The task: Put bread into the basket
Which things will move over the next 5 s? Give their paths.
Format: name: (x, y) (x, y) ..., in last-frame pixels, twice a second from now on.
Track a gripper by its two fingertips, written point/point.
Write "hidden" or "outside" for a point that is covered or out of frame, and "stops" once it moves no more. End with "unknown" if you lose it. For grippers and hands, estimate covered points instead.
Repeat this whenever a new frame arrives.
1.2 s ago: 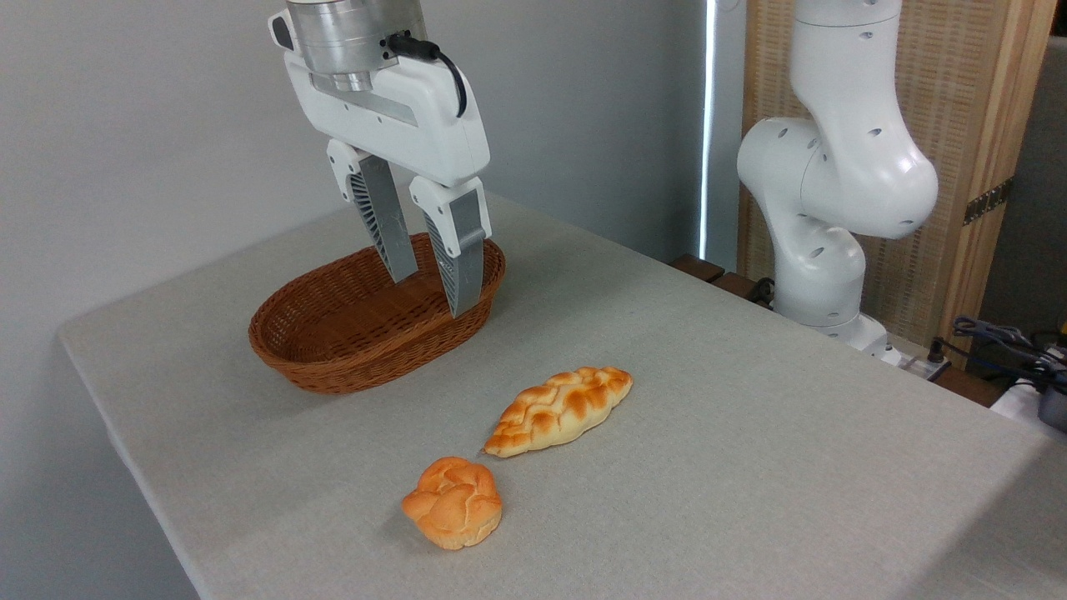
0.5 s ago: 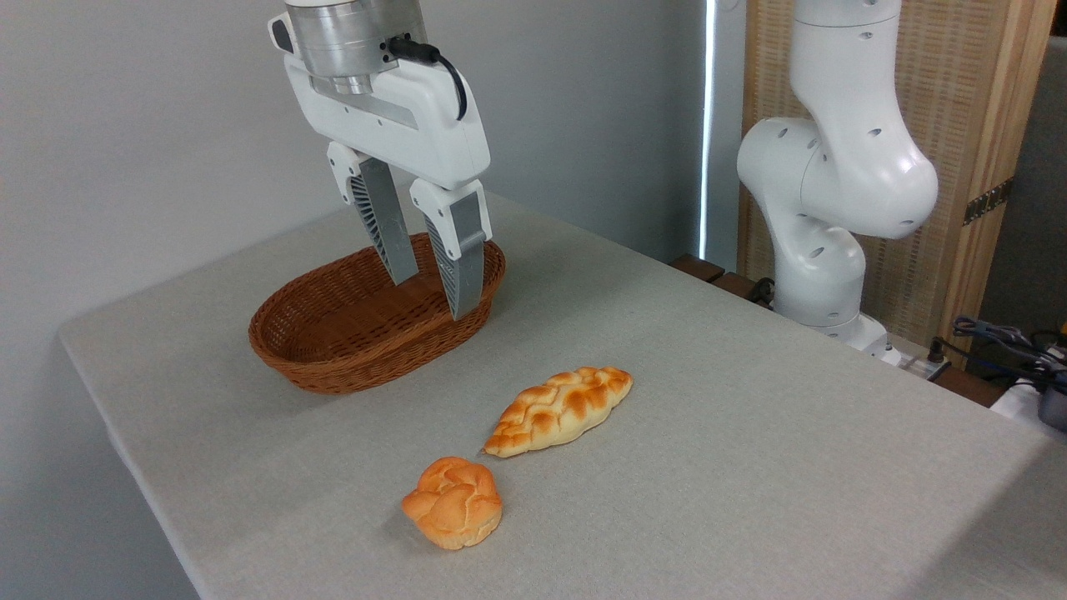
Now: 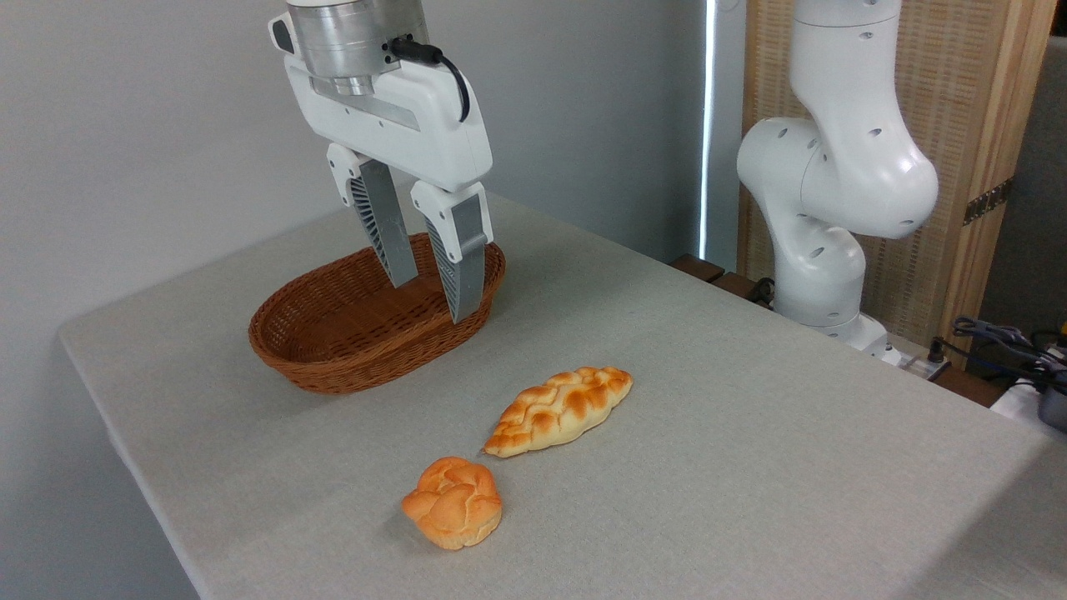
long braided bread: (558, 412) (558, 412) (558, 412) (558, 412) (558, 412) (558, 412) (558, 411) (558, 411) (523, 381) (418, 315) (333, 294)
robot gripper: (405, 282)/(467, 317) (440, 306)/(497, 345) (510, 347)/(567, 387) (527, 362)/(581, 401) (532, 381)/(581, 418) (538, 387)/(583, 426) (543, 391)/(582, 430) (546, 394)/(577, 427) (514, 364)/(538, 387) (410, 297)/(433, 318) (327, 279)/(346, 297)

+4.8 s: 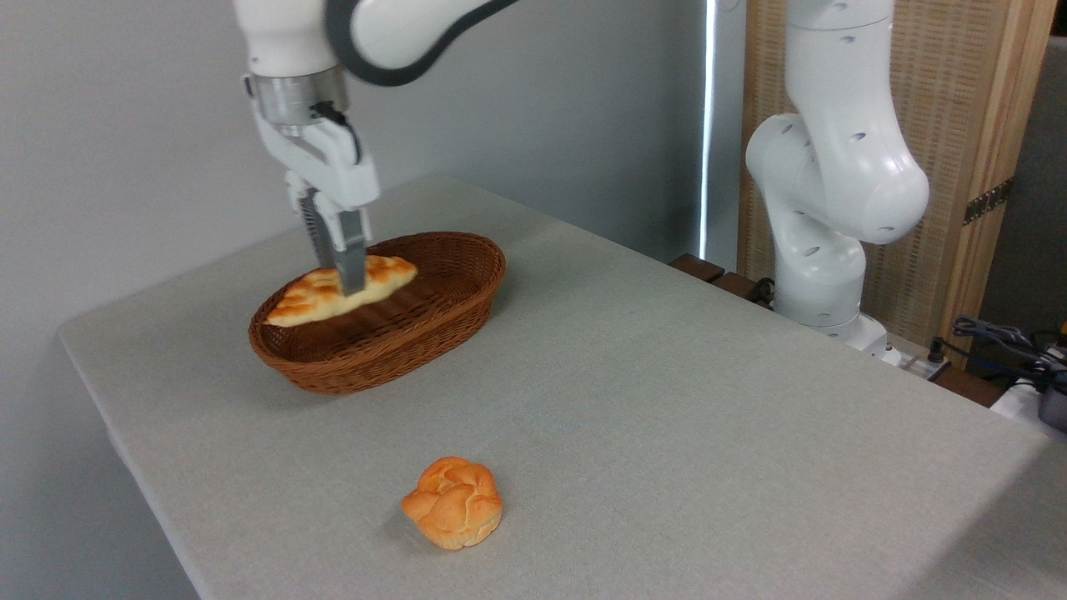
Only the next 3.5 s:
long braided bread: (340, 290) (323, 300) (330, 302) (345, 306) (353, 322) (362, 333) stops
robot gripper: (333, 275)/(353, 293) (317, 285)/(335, 303) (321, 287)/(342, 306) (333, 289)/(356, 308) (332, 283)/(362, 308) (338, 267)/(371, 293) (354, 261)/(397, 291) (372, 275)/(427, 308)

